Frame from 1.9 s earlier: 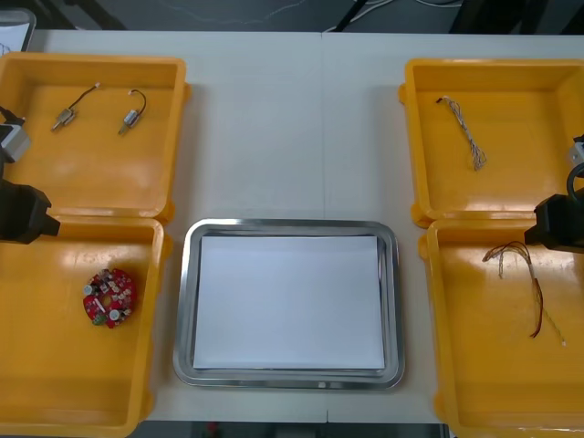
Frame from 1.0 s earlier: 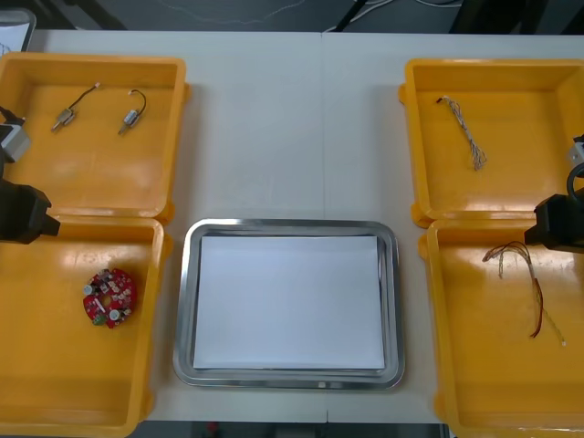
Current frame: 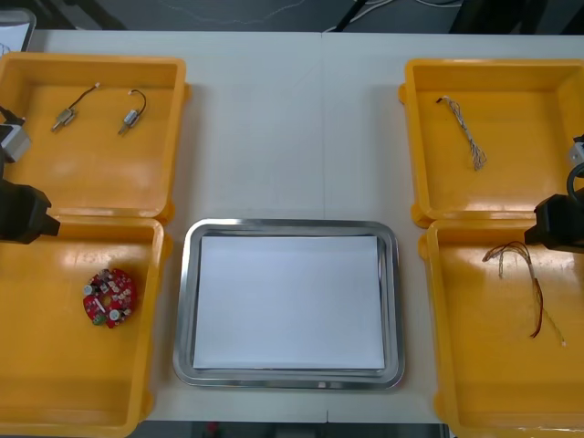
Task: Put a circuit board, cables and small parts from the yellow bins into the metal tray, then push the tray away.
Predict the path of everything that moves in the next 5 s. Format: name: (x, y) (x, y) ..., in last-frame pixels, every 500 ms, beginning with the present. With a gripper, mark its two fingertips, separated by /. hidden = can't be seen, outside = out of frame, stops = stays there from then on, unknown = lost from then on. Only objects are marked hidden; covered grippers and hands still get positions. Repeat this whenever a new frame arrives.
robot's left gripper: (55, 230)/(21, 227) (55, 230)/(21, 227) (55, 230)/(21, 227) (56, 235)/(21, 232) (56, 226)/(24, 222) (47, 256)/(19, 245) (46, 286)/(23, 266) (76, 303)/(55, 283) (79, 316)/(61, 294) (96, 333)/(80, 310) (95, 342)/(79, 319)
robot's right gripper: (527, 241)/(562, 246) (527, 241)/(562, 246) (527, 241)/(562, 246) (524, 243)/(558, 248) (544, 256)/(579, 261) (550, 273)/(582, 274) (550, 291)/(581, 292) (545, 306)/(577, 308) (539, 314)/(570, 316) (534, 318)/(565, 320) (533, 316)/(563, 318)

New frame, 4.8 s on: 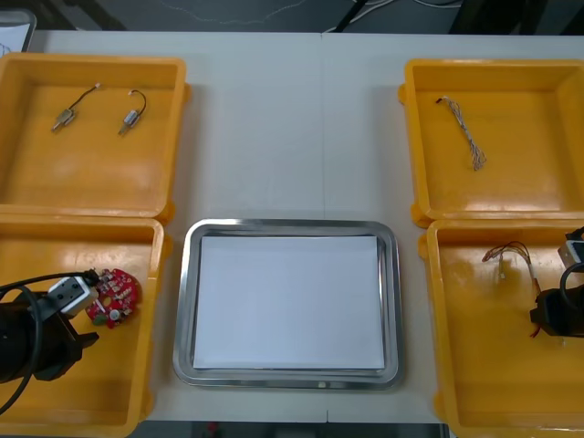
round red circuit board: (109, 297) (109, 297) (109, 297) (109, 297) (110, 297) (111, 297) (104, 294) (109, 275) (114, 256) (131, 250) (165, 263)
red, black and yellow wire harness: (528, 281) (530, 281) (533, 281) (537, 281) (546, 291) (550, 312) (553, 331) (547, 331) (542, 331) stops
robot's left gripper: (95, 337)/(78, 314) (99, 337)/(84, 315) (97, 329)/(84, 307) (105, 329)/(93, 309) (102, 329)/(94, 313) (99, 323)/(98, 321) (84, 318)/(82, 316) (45, 299)/(43, 297) (72, 273)/(69, 272) (135, 283)/(131, 283) (175, 291)/(172, 290)
robot's right gripper: (533, 318)/(564, 320) (535, 316)/(559, 318) (545, 316)/(546, 316) (553, 316)/(554, 316) (566, 325)/(566, 325) (570, 354)/(571, 354) (564, 368)/outside (554, 357)/outside (540, 315)/(571, 319) (546, 308)/(577, 312) (539, 312)/(569, 314)

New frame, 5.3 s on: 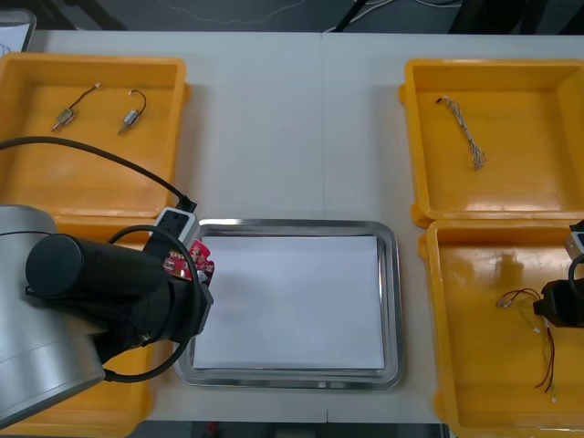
round red circuit board: (182, 272) (203, 291) (216, 304) (225, 313) (229, 318) stops
red, black and yellow wire harness: (538, 330) (538, 330) (538, 330) (538, 330) (538, 330) (538, 330) (540, 329) (547, 314) (553, 299) (530, 289) (507, 278)
robot's left gripper: (186, 301)/(183, 300) (206, 320)/(203, 319) (220, 336)/(217, 335) (227, 341)/(224, 340) (230, 347)/(227, 346) (231, 347)/(228, 346) (234, 346)/(231, 345) (249, 353)/(220, 343) (247, 347)/(217, 337) (231, 310)/(199, 304) (171, 258)/(137, 259)
robot's right gripper: (536, 310)/(566, 312) (536, 317)/(566, 318) (534, 324)/(564, 324) (540, 324)/(570, 325) (538, 322)/(569, 322) (538, 320)/(554, 321) (543, 319)/(544, 319) (561, 312)/(562, 312) (561, 294)/(562, 294) (558, 270)/(559, 270) (518, 268)/(519, 267)

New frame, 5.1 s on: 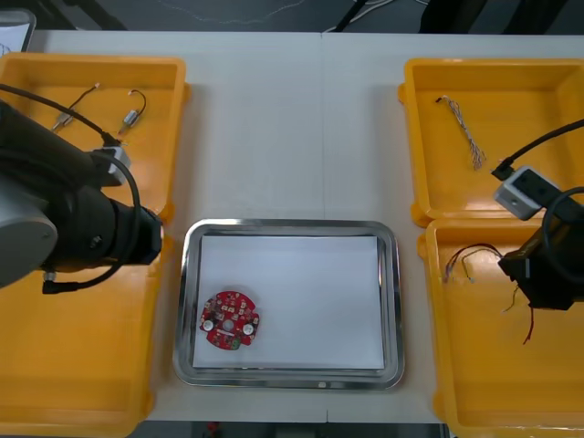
red, black and yellow wire harness: (502, 276) (427, 279) (386, 299) (356, 322) (333, 332) (330, 338) (328, 336) stops
robot's left gripper: (159, 247)/(124, 249) (118, 213)/(83, 215) (109, 174)/(76, 178) (96, 147)/(65, 147) (74, 137)/(44, 135) (67, 123)/(38, 123) (64, 111)/(35, 112) (60, 103)/(31, 101) (57, 102)/(28, 100) (58, 115)/(31, 107) (72, 124)/(45, 118)
robot's right gripper: (503, 267)/(504, 266) (417, 271)/(417, 270) (371, 285)/(371, 284) (348, 311)/(348, 310) (318, 320)/(318, 319) (316, 328)/(317, 328) (313, 335)/(313, 329) (309, 345)/(312, 313) (320, 326)/(327, 294) (336, 278)/(354, 250) (379, 227)/(408, 216)

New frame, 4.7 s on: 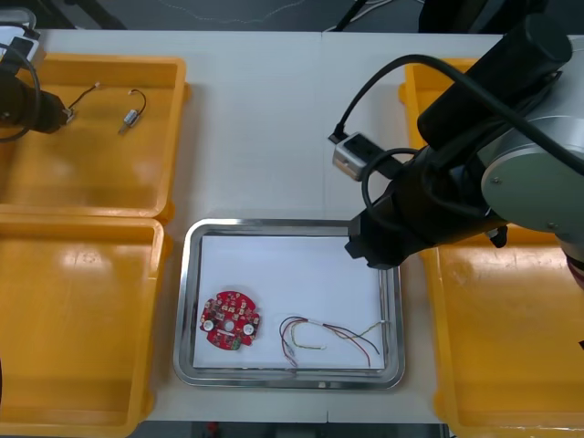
small silver motor with wire lead: (68, 113) (68, 113) (68, 113) (69, 113) (73, 114) (81, 120) (92, 132) stops
robot's left gripper: (64, 117)/(37, 110) (72, 127)/(46, 121) (72, 134)/(47, 129) (69, 135)/(51, 131) (62, 134)/(61, 134) (75, 144)/(75, 144) (83, 154)/(83, 154) (76, 160)/(71, 158) (77, 151)/(53, 141) (73, 120)/(48, 111) (92, 124)/(68, 117)
robot's right gripper: (349, 254)/(372, 232) (412, 220)/(444, 215) (491, 212)/(525, 220) (538, 204)/(572, 213) (549, 176)/outside (523, 160)/(556, 166) (502, 131)/(531, 135) (477, 119)/(504, 120) (461, 133)/(486, 132) (454, 137)/(478, 135) (465, 135)/(465, 135)

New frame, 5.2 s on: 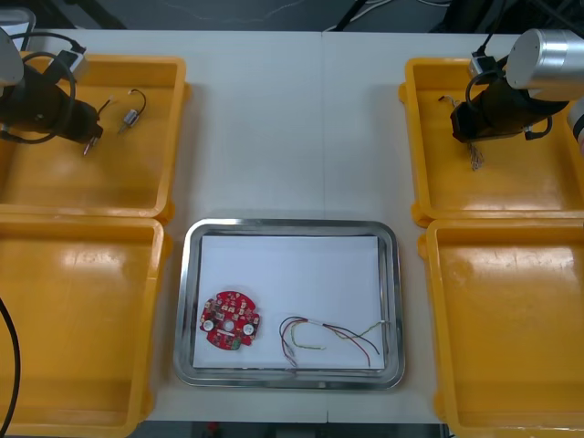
small silver motor with wire lead: (93, 132) (93, 132) (98, 132) (101, 132) (109, 136) (127, 154) (161, 195) (192, 222) (209, 237) (218, 248) (221, 254)
white twisted cable bundle: (464, 131) (462, 129) (485, 126) (526, 123) (531, 142) (531, 161) (524, 179) (518, 185) stops
robot's left gripper: (100, 131)/(75, 124) (107, 142)/(85, 135) (102, 143)/(95, 141) (104, 146)/(97, 144) (96, 131)/(88, 129) (124, 173)/(116, 170) (169, 219)/(160, 217) (201, 243)/(192, 241) (218, 252)/(210, 250) (224, 264)/(216, 262) (225, 269)/(217, 268)
robot's right gripper: (465, 135)/(465, 135) (463, 131)/(463, 131) (485, 126)/(486, 126) (526, 127)/(527, 127) (542, 140)/(543, 140) (535, 169)/(535, 168) (522, 191)/(522, 191) (521, 192)/(522, 191) (513, 189)/(514, 189) stops

